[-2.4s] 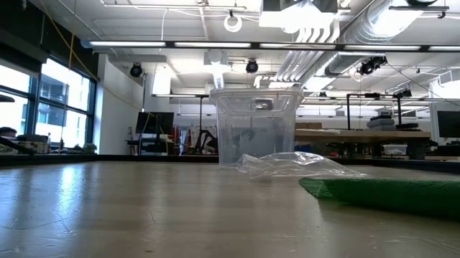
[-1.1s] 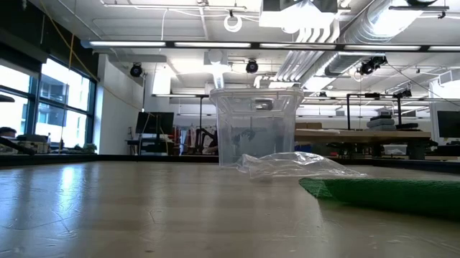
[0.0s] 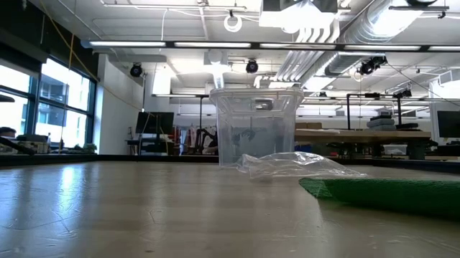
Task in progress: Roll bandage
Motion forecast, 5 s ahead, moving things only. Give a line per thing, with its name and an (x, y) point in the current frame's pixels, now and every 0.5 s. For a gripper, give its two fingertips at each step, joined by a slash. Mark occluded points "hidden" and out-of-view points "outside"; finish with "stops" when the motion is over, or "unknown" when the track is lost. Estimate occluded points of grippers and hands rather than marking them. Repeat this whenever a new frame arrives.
teal bandage roll: hidden (212, 205) (210, 205) (205, 203) (199, 200) (192, 194) (197, 188) (203, 183) (209, 179) (212, 177) (222, 184)
robot's left gripper: outside outside outside outside outside outside (169, 107)/(162, 106) (179, 147)/(175, 151) (173, 151)/(171, 153) (175, 149)/(175, 151) (173, 148)/(175, 150)
robot's right gripper: outside outside outside/(303, 14) (308, 109)/(258, 132) (299, 193)/(238, 187) (224, 139)/(223, 139) (232, 147)/(230, 146) (238, 159)/(237, 158) (259, 145)/(250, 142) (246, 178)/(239, 173) (270, 220)/(269, 218)

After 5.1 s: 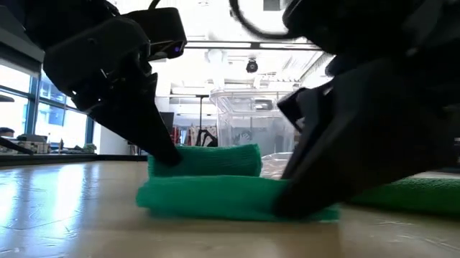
teal bandage roll: (224, 186) (183, 97) (162, 125) (167, 145) (171, 159) (175, 162) (181, 164) (181, 165) (178, 171) (177, 172) (183, 166)
robot's left gripper: (170, 150)/(172, 151) (159, 148)/(159, 149) (124, 149)/(114, 149) (115, 156)/(93, 154) (72, 181)/(35, 184) (90, 111)/(58, 90) (169, 102)/(166, 91) (189, 118)/(192, 114) (168, 167)/(168, 173) (151, 177)/(145, 183) (146, 182)/(138, 191)
robot's right gripper: (285, 223)/(282, 221) (220, 54)/(220, 55) (194, 78)/(194, 78) (202, 113)/(202, 113) (209, 129)/(209, 129) (206, 131)/(206, 131) (208, 135)/(208, 135) (210, 136)/(210, 136) (211, 133)/(211, 133) (206, 129)/(217, 129) (257, 157)/(257, 151)

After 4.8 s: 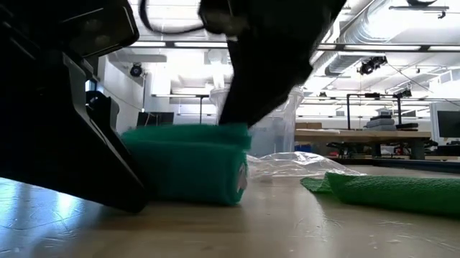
teal bandage roll: (181, 163) (185, 171) (192, 173) (192, 173) (195, 173) (198, 153) (216, 134) (221, 141) (182, 112) (166, 150) (172, 149)
robot's left gripper: (147, 183)/(140, 191) (146, 181)/(139, 189) (203, 92)/(212, 75) (230, 82)/(225, 81) (180, 135)/(156, 155) (177, 155)/(166, 170) (171, 88)/(168, 77) (208, 109)/(212, 95) (149, 131)/(151, 120) (147, 144)/(149, 134) (147, 146)/(150, 136)
robot's right gripper: (218, 142)/(223, 141) (283, 160)/(276, 150) (291, 219)/(290, 208) (293, 213)/(291, 202) (292, 213)/(290, 203) (332, 171)/(320, 168) outside (369, 104)/(326, 104) (284, 85)/(260, 89) (220, 169)/(214, 163) (212, 163)/(210, 158)

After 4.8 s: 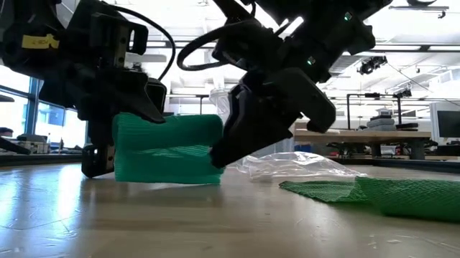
teal bandage roll: (168, 150) (177, 149) (185, 147) (191, 131) (174, 148) (175, 164) (175, 168) (173, 169) (179, 171) stops
robot's left gripper: (146, 145)/(149, 136) (153, 147)/(155, 138) (157, 155)/(160, 147) (150, 159)/(154, 151) (157, 160)/(160, 152) (152, 171)/(155, 164) (152, 172)/(156, 165) (149, 180)/(152, 176) (157, 171)/(159, 165) (152, 178)/(155, 174) (156, 174)/(158, 169)
robot's right gripper: (212, 163)/(209, 157) (216, 184)/(214, 179) (234, 186)/(234, 186) (254, 123)/(254, 123) (210, 169)/(209, 167) (206, 179)/(201, 171) (204, 189)/(203, 188) (234, 193)/(234, 193) (188, 158)/(188, 158) (214, 200)/(214, 200) (187, 174)/(187, 174)

